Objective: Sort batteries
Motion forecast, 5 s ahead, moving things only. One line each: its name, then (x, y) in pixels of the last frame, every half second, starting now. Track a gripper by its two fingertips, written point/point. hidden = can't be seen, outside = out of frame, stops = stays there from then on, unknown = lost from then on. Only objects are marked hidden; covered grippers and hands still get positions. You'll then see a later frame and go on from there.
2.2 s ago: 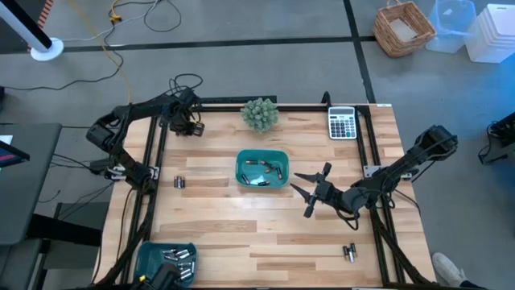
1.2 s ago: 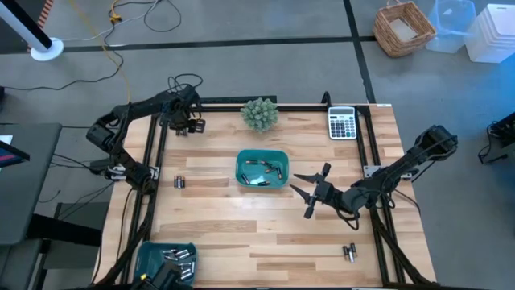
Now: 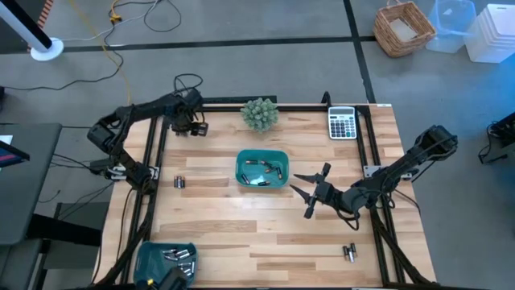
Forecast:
robot's left gripper: (185, 133)/(193, 134) (188, 133)/(196, 134) (191, 123)/(199, 124) (189, 115)/(199, 116) (180, 121)/(189, 122) (181, 129)/(190, 131) stops

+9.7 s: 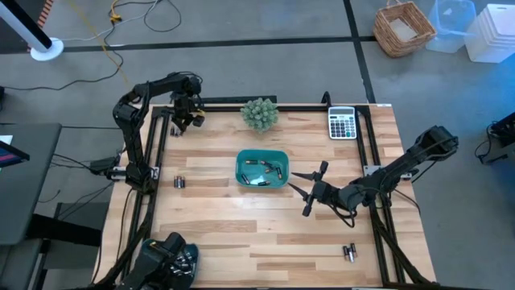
black and copper battery: (180, 132) hidden hidden hidden hidden (267, 169) (271, 169) (275, 169) stops
robot's left gripper: (182, 131)/(184, 132) (185, 132)/(186, 132) (201, 130)/(203, 131) (230, 147)/(231, 149) (254, 164)/(254, 166) (265, 171)/(265, 173) (267, 164)/(267, 166) (266, 161)/(267, 167) (265, 159)/(266, 167) (255, 166)/(256, 174) (237, 170)/(238, 178)
robot's right gripper: (288, 183)/(292, 173) (288, 183)/(292, 173) (288, 183)/(292, 173) (288, 184)/(292, 174) (288, 184)/(292, 174) (299, 188)/(303, 178) (300, 188)/(303, 177) (299, 187)/(303, 177) (299, 187)/(303, 176) (298, 184)/(303, 174) (313, 210)/(316, 199)

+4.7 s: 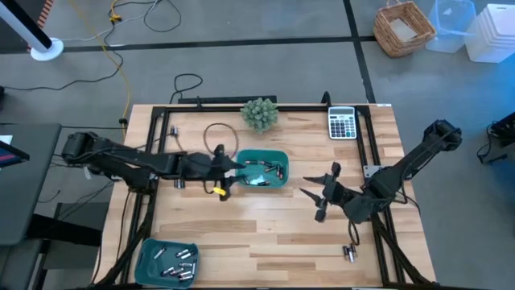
robot's left gripper: (246, 167)/(247, 176) (237, 171)/(238, 179) (237, 176)/(237, 185) stops
robot's right gripper: (300, 188)/(304, 178) (320, 220)/(324, 211) (337, 244)/(343, 237) (337, 248)/(344, 242) (338, 250)/(346, 243) (339, 251)/(347, 245) (339, 251)/(347, 246) (339, 250)/(347, 244) (339, 251)/(346, 245) (340, 252)/(345, 248) (340, 251)/(343, 249)

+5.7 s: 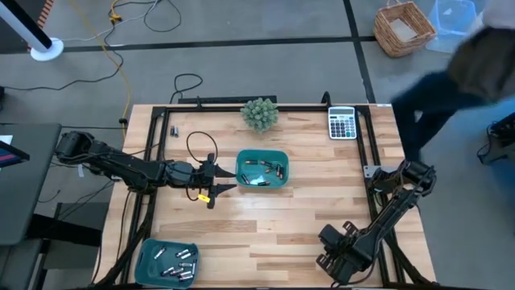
black and copper battery: hidden hidden (274, 200) (272, 190) (270, 178) (268, 166) stops
robot's left gripper: (237, 177)/(237, 185) (237, 177)/(237, 185) (237, 175)/(237, 184) (232, 168)/(233, 176) (228, 164)/(230, 172) (228, 162)/(230, 170) (227, 163)/(229, 171) (228, 167)/(231, 174) (232, 168)/(234, 175) (200, 168)/(202, 178) (179, 173)/(179, 188)
robot's right gripper: (326, 244)/(328, 242) (309, 225)/(310, 222) (279, 206)/(280, 202) (258, 180)/(258, 176) (260, 164)/(260, 161) (259, 164)/(261, 155) (262, 163)/(264, 151) (298, 162)/(301, 151) (308, 185)/(310, 173) (302, 192)/(303, 180) (289, 197)/(290, 184)

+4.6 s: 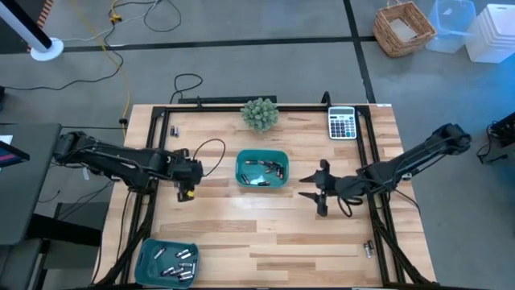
robot's left gripper: (194, 171)/(195, 182) (179, 172)/(180, 187) (179, 174)/(180, 189) (183, 176)/(183, 190) (183, 175)/(183, 188) (183, 176)/(184, 190) (183, 174)/(189, 187) (184, 177)/(195, 186) (182, 181)/(193, 189) stops
robot's right gripper: (298, 193)/(300, 181) (288, 196)/(290, 183) stops

